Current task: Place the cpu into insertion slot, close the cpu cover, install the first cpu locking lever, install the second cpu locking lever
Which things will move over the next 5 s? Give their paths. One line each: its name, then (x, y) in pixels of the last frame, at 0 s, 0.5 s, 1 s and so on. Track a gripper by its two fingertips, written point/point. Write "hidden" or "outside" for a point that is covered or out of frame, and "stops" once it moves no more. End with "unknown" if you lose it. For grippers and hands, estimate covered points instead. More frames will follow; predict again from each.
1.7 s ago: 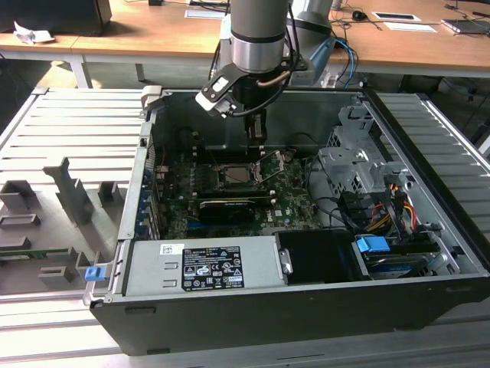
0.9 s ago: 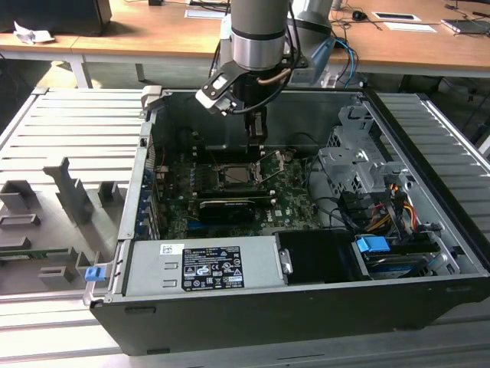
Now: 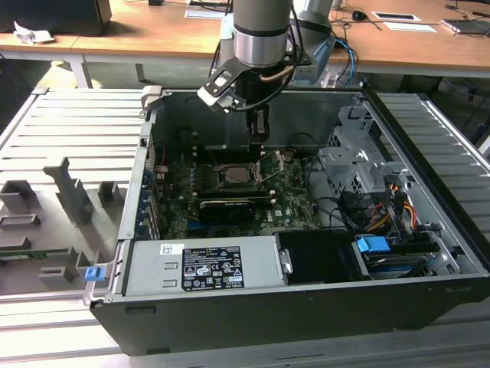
gripper: (254, 153)/(254, 153) (255, 151)/(255, 151) (261, 150)/(261, 150) (275, 155)/(275, 155) (285, 157)/(285, 156) (290, 157)/(290, 157) (292, 161)/(292, 160) (288, 161)/(288, 161) (288, 159)/(287, 159) (284, 159)/(284, 159) (282, 159)/(282, 159)

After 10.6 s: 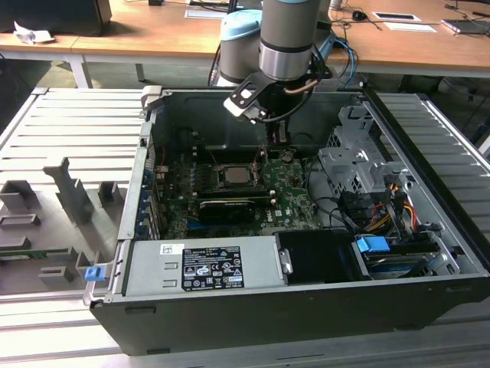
metal CPU socket cover: (260, 163) (260, 163) (259, 163) (259, 163) (258, 163) (258, 163) (257, 163) (257, 163) (256, 163) (256, 163) (247, 169)

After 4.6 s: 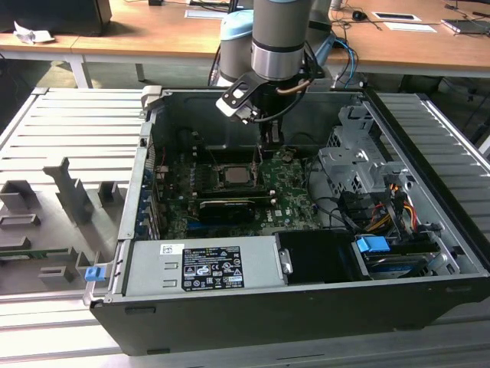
metal CPU socket cover: (256, 163) (245, 170) (238, 174) stops
gripper: (266, 160)/(266, 159) (265, 160)/(265, 160) (263, 160)/(263, 160) (262, 160)/(262, 160) (260, 162)/(259, 161) (256, 162)/(256, 162) (253, 162)/(253, 162) (246, 165)/(246, 165) (240, 167)/(240, 167) (234, 167)/(234, 167) (233, 167)/(233, 167)

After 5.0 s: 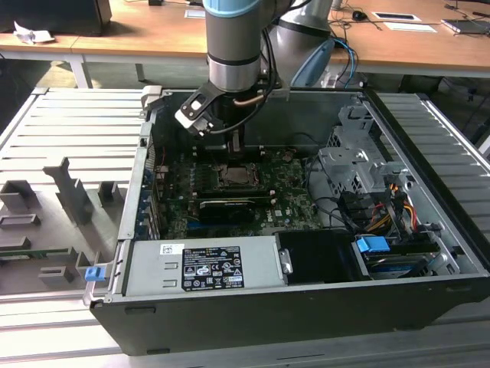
gripper: (233, 167)/(233, 167) (234, 159)/(234, 158) (234, 147)/(234, 147) stops

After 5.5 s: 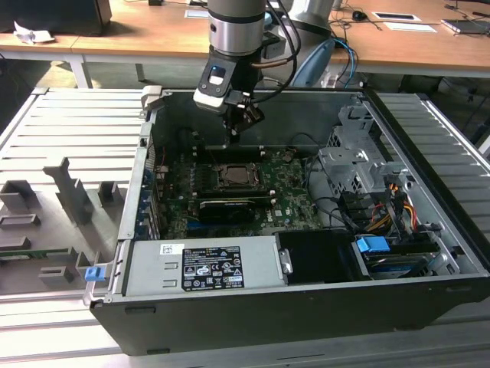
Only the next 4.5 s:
gripper: (232, 144)/(232, 144) (232, 144)/(232, 144) (231, 144)/(231, 144) (230, 145)/(230, 145) (230, 146)/(229, 146) (229, 147)/(229, 147) (228, 147)/(228, 147) (227, 148)/(226, 148) (214, 148)/(213, 148) (209, 151)/(209, 151)

